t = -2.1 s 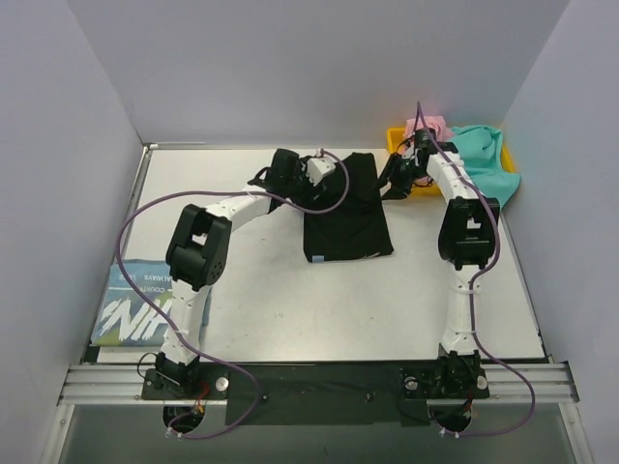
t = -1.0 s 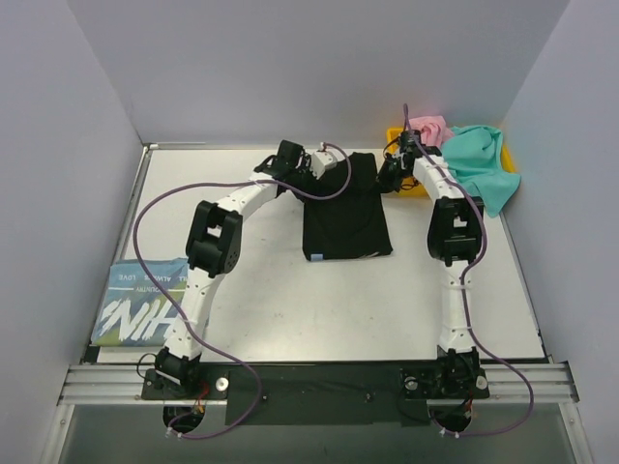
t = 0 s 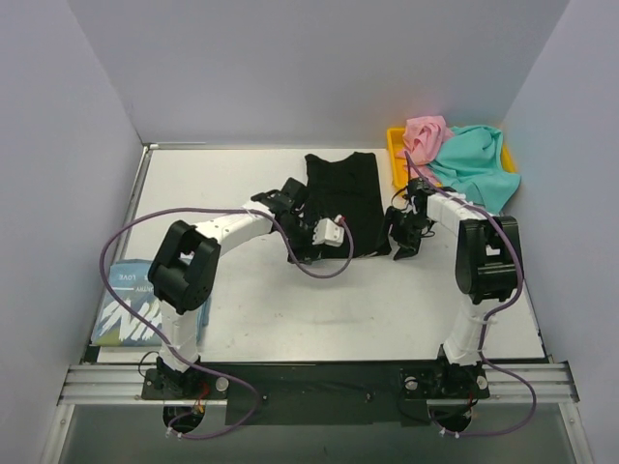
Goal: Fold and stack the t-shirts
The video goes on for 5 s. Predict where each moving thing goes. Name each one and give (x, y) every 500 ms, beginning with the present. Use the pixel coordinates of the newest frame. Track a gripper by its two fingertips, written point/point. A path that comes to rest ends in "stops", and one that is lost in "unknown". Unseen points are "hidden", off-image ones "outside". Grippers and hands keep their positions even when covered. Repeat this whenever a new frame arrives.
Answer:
black printed t-shirt: (345, 207) (345, 207) (348, 231) (333, 289) (339, 270) (345, 253) (348, 243) (348, 243) (343, 249) (328, 276) (323, 306)
robot's left gripper: (315, 238)/(312, 262) (315, 253)/(315, 254) (305, 269)/(305, 269) (286, 298)/(286, 298) (298, 250)/(298, 250) (307, 227)/(307, 227) (318, 214)/(318, 214) (319, 213)/(319, 213) (307, 238)/(307, 238) (280, 297)/(280, 297) (281, 301)/(281, 301)
robot's right gripper: (376, 249)/(394, 258) (379, 252)/(382, 253) (379, 274)/(381, 275) (376, 314)/(379, 315) (380, 258)/(383, 260) (380, 237)/(382, 239) (382, 214)/(397, 223) (375, 224)/(385, 228) (370, 238)/(373, 239) (362, 296)/(365, 296) (368, 300)/(371, 300)

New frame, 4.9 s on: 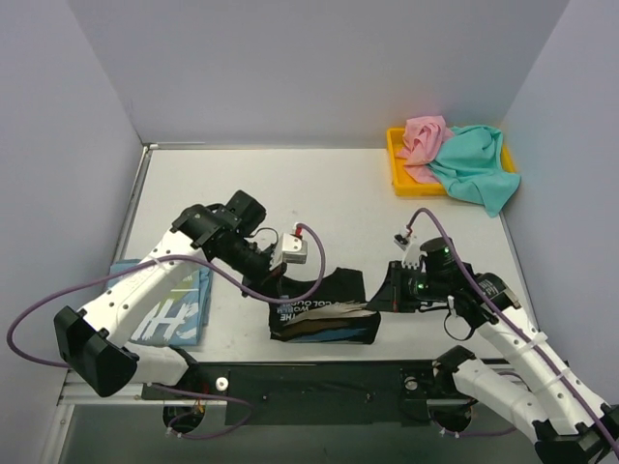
black printed t-shirt: (322, 309) (325, 293) (322, 270) (318, 263) (318, 263) (317, 258) (318, 256) (317, 260) stops
robot's left gripper: (281, 304)/(281, 304) (286, 264)/(286, 264) (282, 249)/(282, 249) (269, 232)/(280, 238) (293, 239)/(293, 239) (284, 240)/(284, 240) (294, 242)/(295, 242) (280, 281)/(280, 281) (288, 271)/(288, 271) (290, 283)/(290, 283) (270, 251)/(280, 253)
robot's right gripper: (368, 306)/(371, 306) (364, 262)/(367, 263) (351, 237)/(354, 238) (352, 216)/(362, 219) (339, 226)/(341, 227) (347, 236)/(349, 237) (343, 226)/(345, 226) (344, 277)/(346, 278) (346, 265)/(349, 266) (354, 287)/(357, 288) (353, 268)/(363, 272)

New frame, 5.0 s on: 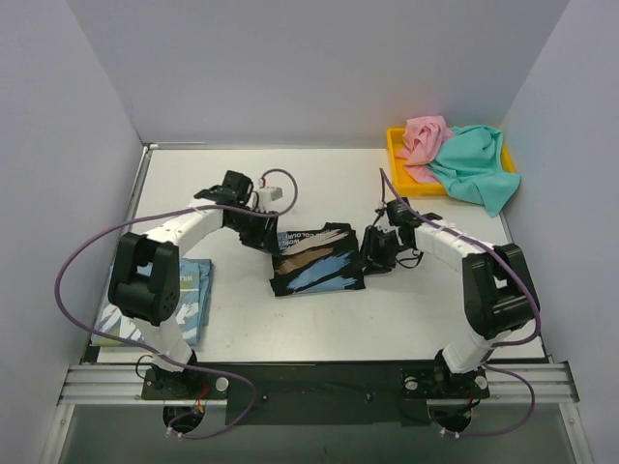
black printed t-shirt: (317, 261) (317, 261) (319, 261) (280, 274) (224, 289) (182, 288) (159, 288) (153, 291) stops
robot's left gripper: (271, 252)/(280, 254) (269, 264)/(288, 258) (290, 265)/(290, 265) (253, 270)/(253, 270) (205, 274)/(205, 274) (154, 266)/(154, 266) (117, 296)/(117, 296) (109, 281)/(114, 284) (97, 259)/(97, 259) (112, 273)/(112, 273) (132, 235)/(132, 235)
robot's right gripper: (353, 269)/(363, 273) (349, 261)/(364, 267) (348, 259)/(361, 265) (373, 260)/(390, 266) (377, 266)/(394, 271) (377, 264)/(394, 269) (368, 256)/(385, 260) (367, 257)/(384, 261) (367, 257)/(384, 261) (371, 256)/(388, 260) (377, 263)/(395, 267)

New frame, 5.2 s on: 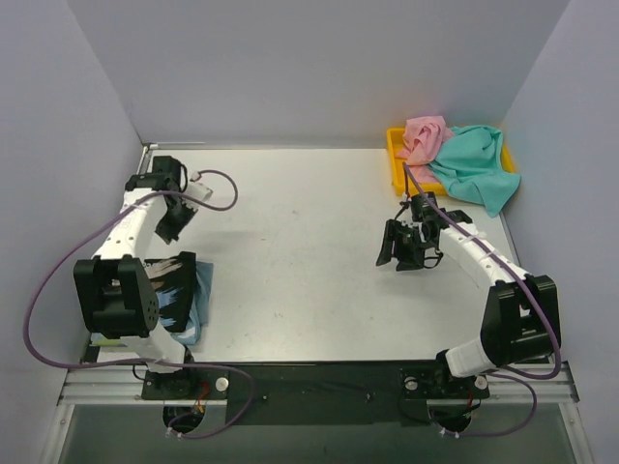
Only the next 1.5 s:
robot's left gripper: (168, 242)/(168, 242) (199, 275)/(199, 275) (208, 230)/(224, 238) (221, 264)/(238, 268)
robot's right gripper: (378, 264)/(396, 268) (382, 269)/(400, 273) (400, 262)/(419, 267) (402, 261)/(422, 265)

